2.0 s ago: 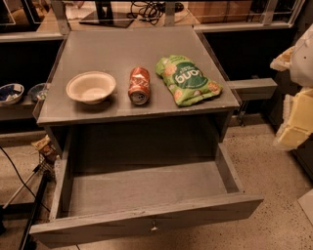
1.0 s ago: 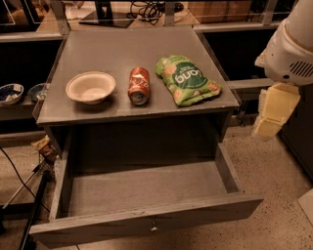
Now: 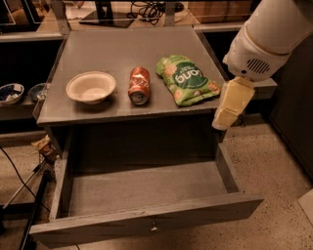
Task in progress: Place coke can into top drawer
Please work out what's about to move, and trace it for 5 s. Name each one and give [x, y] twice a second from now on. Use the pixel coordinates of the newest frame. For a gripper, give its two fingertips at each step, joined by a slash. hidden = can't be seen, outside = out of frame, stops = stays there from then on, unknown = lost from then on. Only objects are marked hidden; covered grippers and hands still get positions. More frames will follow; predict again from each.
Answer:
robot gripper: [219, 127]/[224, 61] [214, 125]/[218, 60] [207, 121]/[208, 57] [201, 116]/[200, 54] [198, 112]/[197, 51] [192, 105]/[189, 46] [190, 103]/[185, 45] [184, 96]/[177, 40] [175, 89]/[167, 36] [161, 86]/[149, 38] [152, 91]/[139, 44]

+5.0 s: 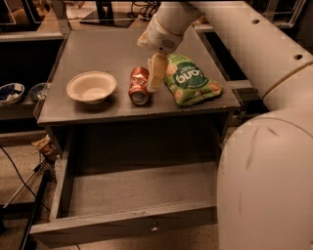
robot gripper: [152, 91]/[139, 44] [149, 89]/[136, 44] [142, 90]/[132, 48] [139, 94]/[129, 52] [136, 99]/[127, 58] [136, 100]/[127, 60] [135, 101]/[127, 61] [133, 98]/[126, 66] [132, 96]/[127, 67] [132, 95]/[127, 66] [133, 93]/[128, 65]

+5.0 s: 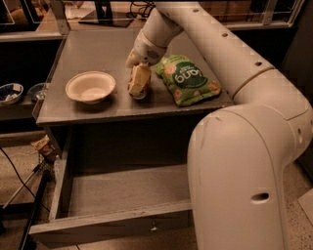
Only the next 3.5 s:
red coke can: [139, 81] [140, 77] [144, 72] [139, 101] [122, 189] [119, 183] [134, 164] [147, 155]
robot gripper: [133, 93]/[128, 65] [134, 90]/[128, 61] [137, 86]/[131, 57] [138, 83]/[132, 58] [137, 77]/[134, 71] [137, 77]/[134, 71] [137, 77]/[134, 72] [142, 88]/[136, 54]

